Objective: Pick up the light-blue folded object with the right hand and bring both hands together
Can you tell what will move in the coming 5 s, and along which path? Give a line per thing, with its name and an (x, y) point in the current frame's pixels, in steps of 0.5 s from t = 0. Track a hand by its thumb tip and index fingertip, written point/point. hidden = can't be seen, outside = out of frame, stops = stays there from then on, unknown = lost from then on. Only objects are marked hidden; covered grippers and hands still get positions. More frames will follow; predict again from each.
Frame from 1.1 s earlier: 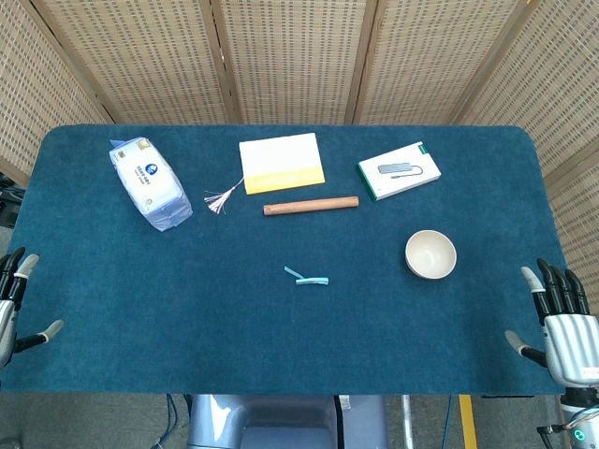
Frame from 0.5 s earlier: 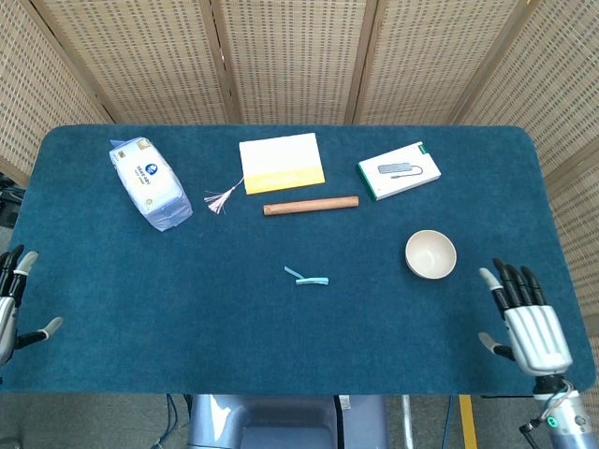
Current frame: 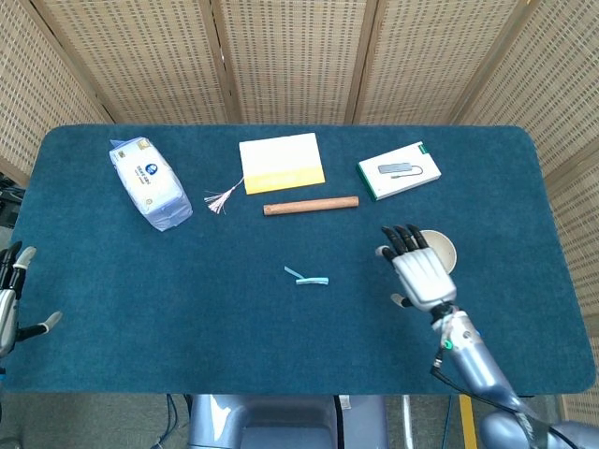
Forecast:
light-blue folded strip: (312, 281) (312, 281) (312, 281) (312, 281) (312, 281) (311, 281) (301, 283) (285, 280) (281, 274) stops
thin light-blue strip: (294, 273) (294, 273) (294, 273) (294, 273) (294, 273) (295, 274) (285, 276) (266, 274) (262, 268) stops
left robot hand: (60, 314)/(34, 249) (59, 311)/(31, 247) (57, 311)/(30, 247) (58, 311)/(31, 246) (60, 312)/(34, 247) (61, 312)/(34, 248) (73, 299)/(53, 233) (151, 267)/(155, 213) (212, 265)/(227, 226) (237, 276)/(250, 245) (249, 275)/(259, 252)
right robot hand: (393, 297)/(378, 253) (326, 289)/(314, 256) (312, 290)/(303, 261) (313, 285)/(305, 264) (319, 284)/(311, 269) (321, 284)/(315, 273) (311, 282)/(305, 272) (295, 279)/(290, 269) (292, 274)/(288, 264) stops

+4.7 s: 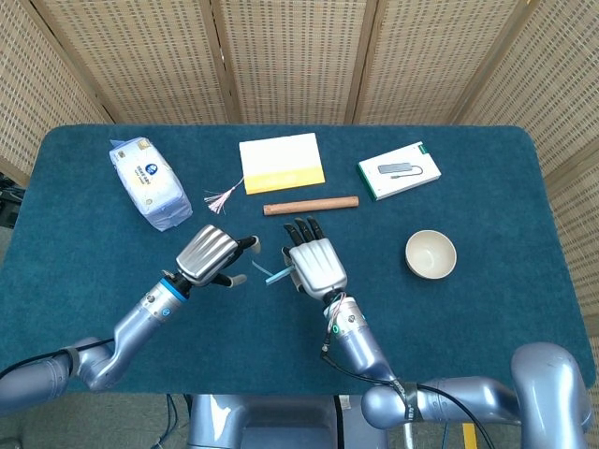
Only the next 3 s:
light-blue folded strip: (282, 274) (285, 273) (288, 272) (290, 272) (292, 271) (301, 265) (313, 266)
thin light-blue strip: (262, 269) (266, 268) (269, 267) (271, 267) (272, 268) (250, 258) (194, 244)
left robot hand: (245, 278)/(257, 250) (252, 274)/(260, 253) (258, 269)/(263, 256) (263, 267)/(266, 258) (266, 265)/(268, 259) (241, 256)/(243, 251) (183, 245)/(184, 239)
right robot hand: (293, 272)/(288, 263) (297, 271)/(292, 262) (299, 270)/(295, 261) (300, 270)/(296, 261) (302, 270)/(299, 261) (313, 266)/(309, 257) (322, 265)/(318, 256)

